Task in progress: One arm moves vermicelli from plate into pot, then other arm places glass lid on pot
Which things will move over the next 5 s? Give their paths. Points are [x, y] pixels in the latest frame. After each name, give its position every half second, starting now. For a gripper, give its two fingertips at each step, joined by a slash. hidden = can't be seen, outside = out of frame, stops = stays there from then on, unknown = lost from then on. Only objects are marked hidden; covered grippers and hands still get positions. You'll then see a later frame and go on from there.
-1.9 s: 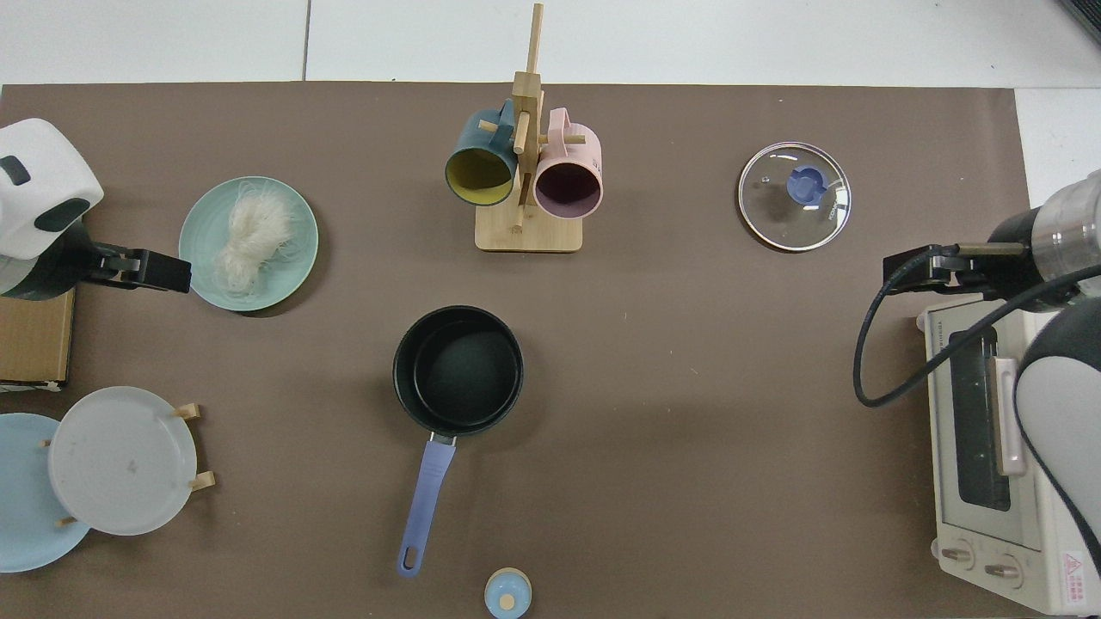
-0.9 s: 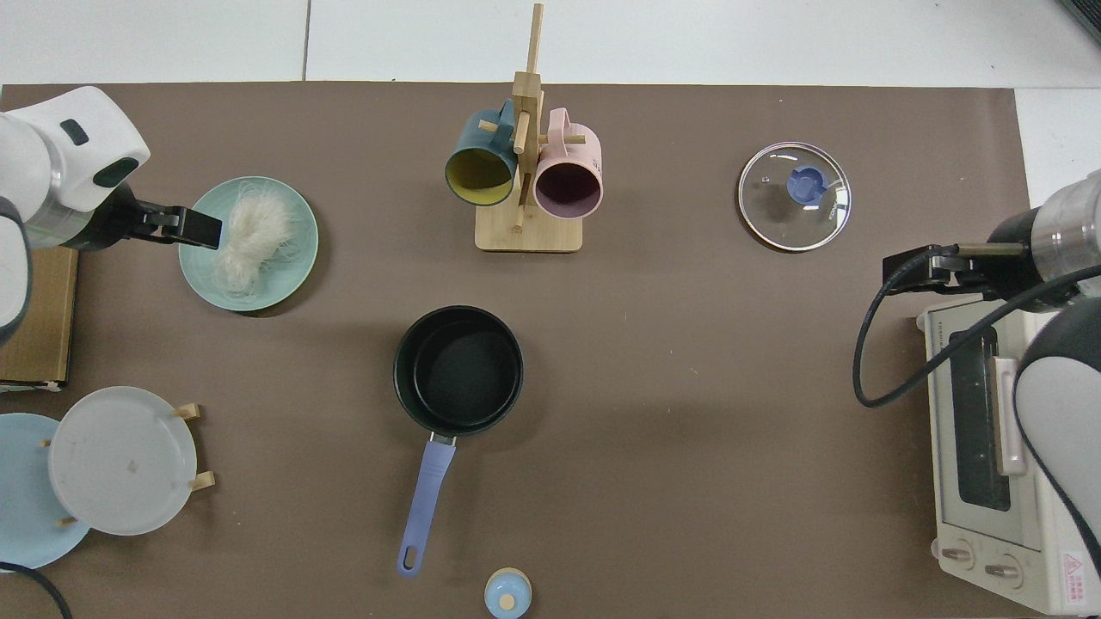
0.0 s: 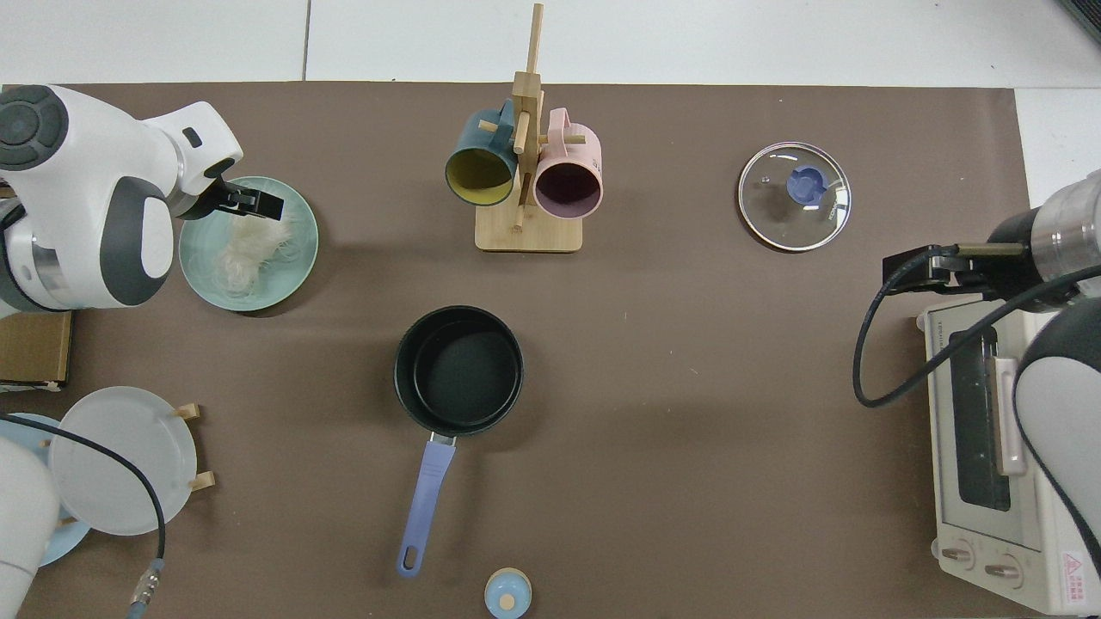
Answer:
white vermicelli bundle: [253, 239] [253, 239] [253, 239] [249, 239] [229, 229] [231, 248] [352, 316] [442, 363] [457, 371] stops
robot's left gripper: [272, 211]/[207, 199] [289, 234]/[229, 222] [290, 245]/[230, 231] [270, 243]/[243, 237] [256, 224]/[234, 219] [249, 253]/[224, 248] [348, 308]/[323, 306] [465, 344]/[440, 344] [478, 371]/[454, 370] [475, 370]/[453, 368] [489, 371]/[437, 367]
robot's right gripper: [986, 291]/[893, 286] [986, 291]/[893, 286] [986, 291]/[893, 286] [986, 291]/[893, 286] [980, 277]/[890, 271] [922, 198]/[846, 191] [873, 177]/[807, 172] [854, 173]/[791, 169] [845, 183]/[784, 178] [841, 188]/[781, 183] [828, 187]/[787, 184]

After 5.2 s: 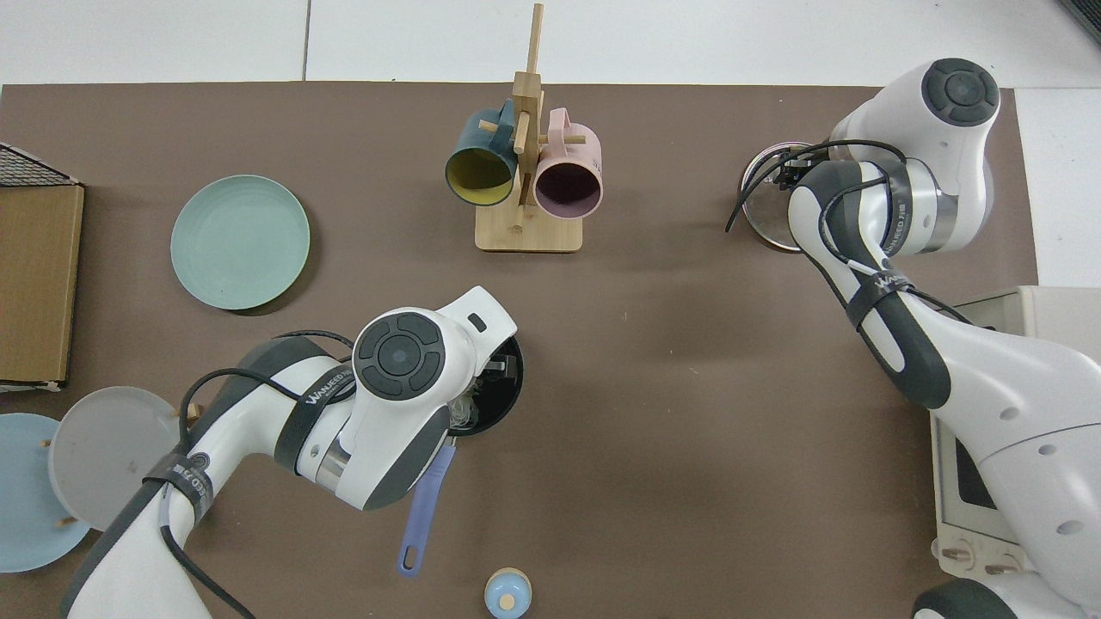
glass lid with blue knob: [796, 196] [796, 193] [796, 216] [717, 304] [602, 366] hidden [480, 365] [465, 366] stops
robot's left gripper: [494, 366]/[430, 362] [449, 329]/[372, 326] [238, 278]/[150, 271] [146, 285]/[49, 281] [157, 289]/[62, 280] stops
robot's right gripper: [828, 187]/[787, 184] [826, 183]/[785, 180] [836, 200]/[789, 195] [745, 301]/[691, 292] [628, 361]/[571, 356] [535, 380]/[483, 375] [505, 361]/[454, 357] [486, 363]/[437, 361] stops

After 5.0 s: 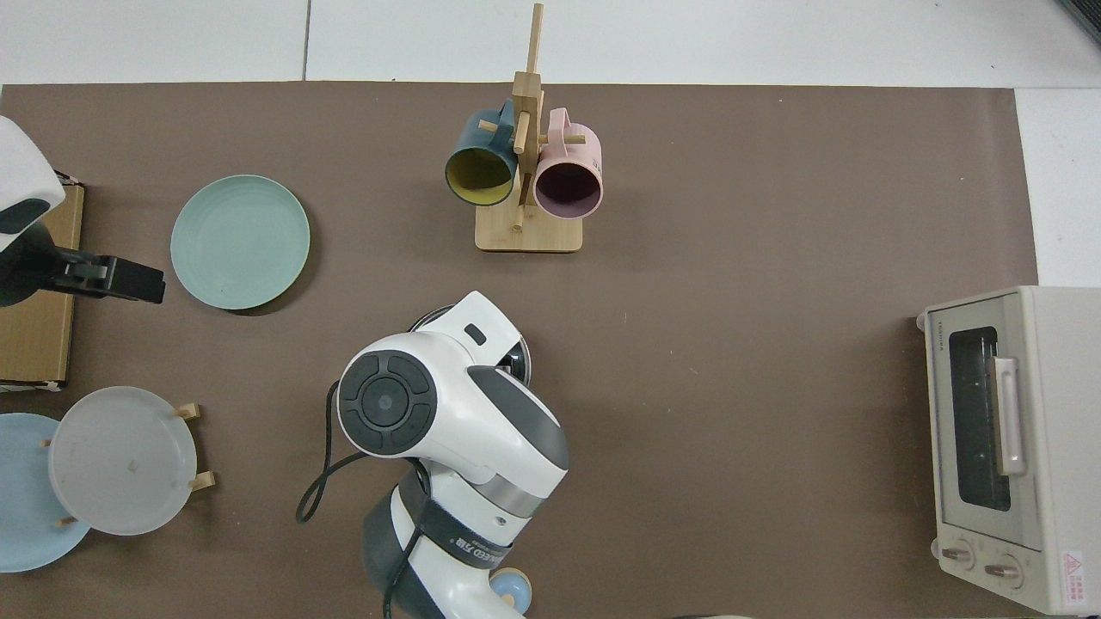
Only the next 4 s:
robot's right gripper: [487, 362]/[440, 361] [481, 369]/[433, 369] [482, 368]/[435, 368] [493, 367]/[426, 366] [566, 326]/[489, 314] [756, 284]/[668, 264] [916, 241]/[825, 227] [967, 248]/[876, 236] [971, 286]/[881, 275]

